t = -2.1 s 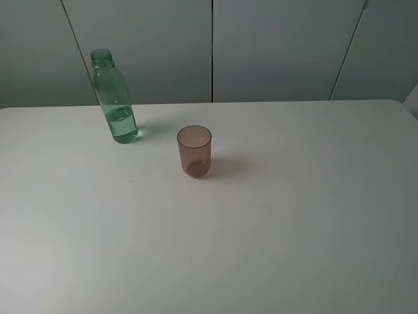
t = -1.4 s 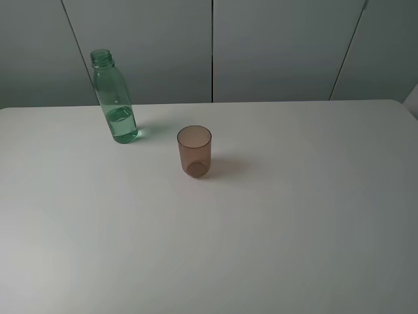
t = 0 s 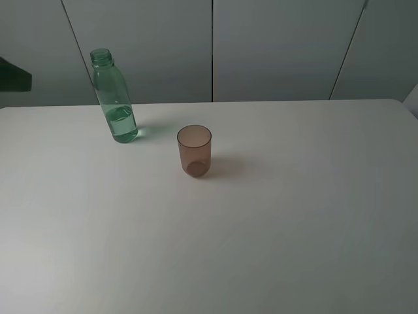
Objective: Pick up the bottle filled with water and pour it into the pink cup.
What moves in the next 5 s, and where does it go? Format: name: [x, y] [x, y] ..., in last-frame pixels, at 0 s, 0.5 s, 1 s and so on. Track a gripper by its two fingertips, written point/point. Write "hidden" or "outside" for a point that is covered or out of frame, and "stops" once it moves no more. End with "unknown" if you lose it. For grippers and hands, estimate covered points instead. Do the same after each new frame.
black robot gripper: [31, 84]/[31, 78] [96, 109]/[93, 105] [92, 120]/[88, 117] [91, 122]/[78, 115] [102, 127]/[74, 113] [108, 122]/[78, 105] [111, 114]/[81, 97] [117, 115]/[87, 100] [124, 113]/[96, 98] [130, 110]/[102, 96] [136, 108]/[108, 94]

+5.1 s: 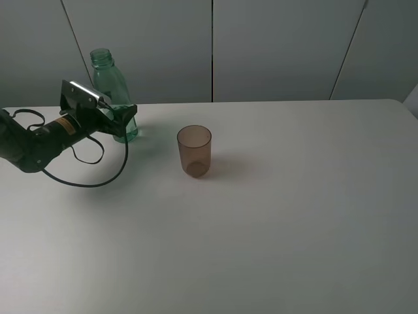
green transparent bottle: [114, 97] [114, 97] [115, 97] [115, 97] [117, 78] [121, 50] [137, 34] [156, 48] [174, 63] [181, 74] [183, 84]
black robot gripper: [137, 108]/[110, 94] [138, 105]/[112, 91] [139, 105]/[114, 92] [139, 104]/[116, 93] [141, 88]/[119, 74] [145, 63]/[124, 44] [162, 50]/[142, 25] [177, 65]/[158, 37] [192, 80]/[174, 48] [194, 90]/[184, 57] [188, 98]/[191, 64]

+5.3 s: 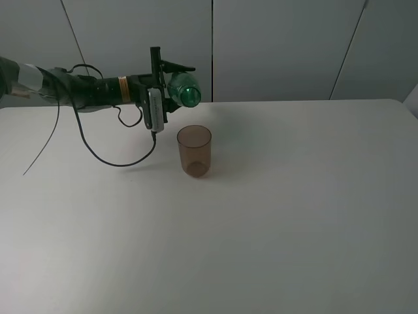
green transparent bottle: [184, 89] [184, 93] [184, 92] [185, 88] [185, 87] [185, 87] [185, 87] [185, 82] [186, 79] [187, 75] [187, 74]
black robot gripper: [185, 102]/[195, 69] [184, 102]/[196, 71] [184, 99]/[198, 71] [185, 94]/[200, 69] [185, 93]/[201, 70] [185, 92]/[201, 70] [185, 90]/[201, 70] [186, 84]/[201, 64] [186, 80]/[202, 62] [187, 75]/[203, 58] [188, 73]/[204, 57]

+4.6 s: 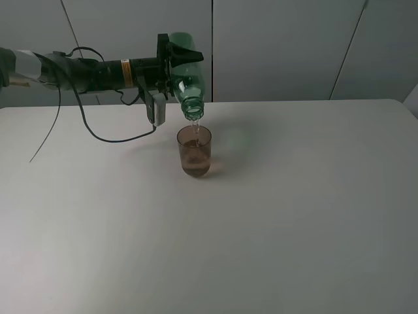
green transparent bottle: [187, 75] [188, 74] [193, 71] [193, 67] [194, 68] [194, 68] [177, 65] [141, 59] [116, 63] [103, 79] [90, 95]
black robot gripper: [187, 74]/[203, 57] [188, 72]/[204, 57] [194, 66]/[210, 54] [195, 61]/[211, 52] [197, 61]/[213, 54] [196, 62]/[212, 53] [184, 64]/[190, 52] [159, 65]/[146, 54] [139, 72]/[116, 64] [126, 86]/[103, 80] [113, 100]/[89, 97]

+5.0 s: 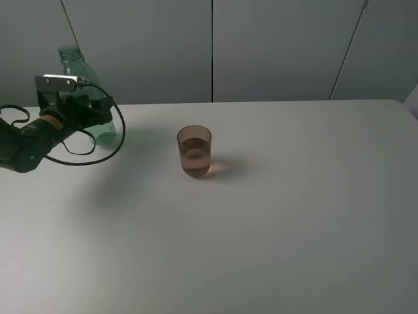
black robot gripper: [112, 101]/[88, 98] [116, 107]/[92, 102] [118, 110]/[88, 102] [120, 112]/[84, 101] [119, 115]/[83, 103] [116, 121]/[82, 110] [110, 135]/[78, 123] [88, 131]/[62, 120] [44, 118]/[30, 110] [6, 113]/[1, 109] outside

